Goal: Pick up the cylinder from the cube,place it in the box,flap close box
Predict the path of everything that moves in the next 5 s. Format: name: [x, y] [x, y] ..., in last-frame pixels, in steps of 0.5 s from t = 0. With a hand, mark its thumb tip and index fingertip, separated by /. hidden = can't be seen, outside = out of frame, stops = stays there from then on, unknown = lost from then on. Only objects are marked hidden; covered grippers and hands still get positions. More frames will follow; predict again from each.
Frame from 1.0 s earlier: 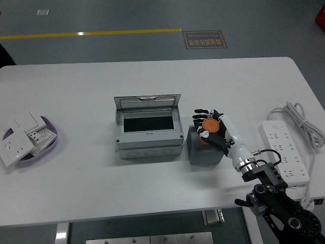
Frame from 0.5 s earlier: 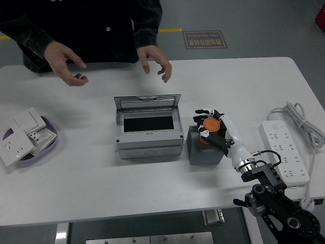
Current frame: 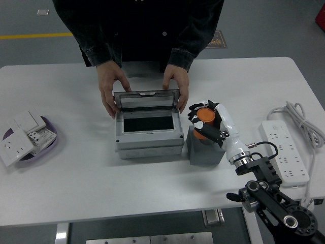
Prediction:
orange cylinder: [204, 124] [170, 118] [156, 118] [155, 123] [154, 123] [150, 123] stops
transparent hinged box lid: [147, 100] [147, 98] [147, 97] [147, 97] [147, 97] [147, 97] [147, 97] [147, 97] [147, 105] [146, 122] [144, 122]
white and black robot hand: [194, 121]/[189, 108] [155, 122]/[149, 111] [142, 124]/[136, 114] [143, 131]/[138, 116] [139, 130]/[132, 113] [122, 133]/[121, 116] [128, 89]/[131, 72] [129, 84]/[132, 68] [132, 99]/[133, 85] [135, 116]/[134, 102] [147, 116]/[147, 103]
human hand on the left: [129, 91]/[118, 111] [127, 87]/[116, 109] [128, 85]/[115, 109] [129, 85]/[115, 109] [129, 85]/[115, 109] [129, 85]/[115, 109] [129, 85]/[115, 109] [129, 85]/[115, 109] [131, 87]/[116, 110] [123, 84]/[109, 107] [81, 62]/[77, 83]
human hand on the right: [165, 89]/[179, 108] [165, 85]/[179, 107] [164, 84]/[179, 107] [164, 84]/[179, 108] [164, 84]/[179, 108] [165, 84]/[179, 108] [165, 84]/[179, 108] [165, 84]/[179, 108] [165, 85]/[180, 107] [162, 85]/[176, 100] [146, 73]/[154, 80]

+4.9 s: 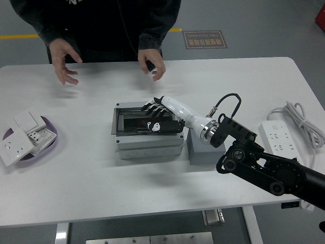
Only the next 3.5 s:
white and black robot hand: [142, 123]/[142, 109] [168, 89]/[168, 77] [227, 75]/[227, 56] [276, 61]/[277, 44] [298, 69]/[299, 45] [298, 65]/[300, 46] [294, 62]/[298, 45] [293, 62]/[297, 45]

